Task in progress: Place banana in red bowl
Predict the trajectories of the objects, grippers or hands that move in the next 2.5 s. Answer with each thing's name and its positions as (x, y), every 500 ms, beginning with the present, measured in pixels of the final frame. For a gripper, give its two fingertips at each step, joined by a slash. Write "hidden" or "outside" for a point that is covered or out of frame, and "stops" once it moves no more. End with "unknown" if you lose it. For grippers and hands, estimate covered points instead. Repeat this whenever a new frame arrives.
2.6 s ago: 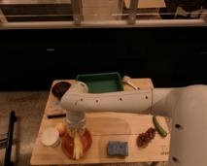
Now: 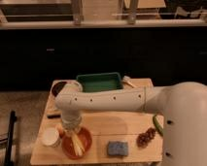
yellow banana: (77, 144) (77, 144) (78, 142) (77, 143) (77, 142) (78, 140)
robot's right gripper: (71, 135)/(69, 136) (71, 135)/(69, 136) (71, 134)/(68, 136) (77, 130)/(60, 138) (82, 128)/(57, 138) (82, 126)/(58, 135)

